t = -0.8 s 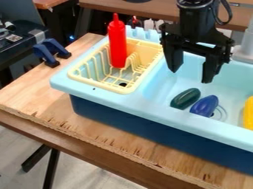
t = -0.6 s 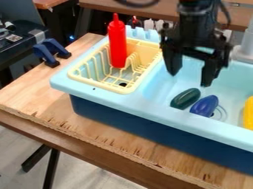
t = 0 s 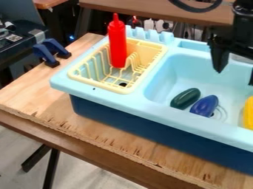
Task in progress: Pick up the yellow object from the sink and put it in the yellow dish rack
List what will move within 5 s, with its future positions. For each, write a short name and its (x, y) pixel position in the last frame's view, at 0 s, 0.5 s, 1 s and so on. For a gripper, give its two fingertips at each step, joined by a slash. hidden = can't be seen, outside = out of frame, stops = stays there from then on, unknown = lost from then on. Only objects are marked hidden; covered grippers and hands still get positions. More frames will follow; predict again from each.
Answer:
yellow toy corn: (251, 114) (251, 114) (251, 114) (251, 114) (246, 113) (241, 113) (240, 105) (236, 83) (201, 73) (158, 67) (123, 63)
black robot gripper: (219, 72)/(252, 85) (232, 98)/(252, 111) (233, 107)/(252, 120) (232, 109)/(252, 120) (229, 116)/(252, 125) (227, 123)/(252, 130) (226, 117)/(252, 123) (223, 96)/(249, 102) (187, 86)/(214, 91) (145, 81)/(172, 85) (109, 77)/(136, 80)

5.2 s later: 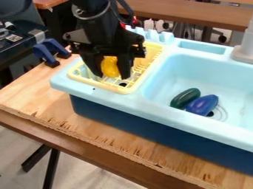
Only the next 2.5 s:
yellow toy corn: (113, 63) (101, 67) (101, 66) (108, 69) (114, 72) (120, 75)
black robot gripper: (100, 77)/(126, 79) (89, 80)/(112, 80) (90, 77)/(111, 77) (95, 79)/(118, 79) (101, 81)/(125, 81) (107, 83)/(133, 83)

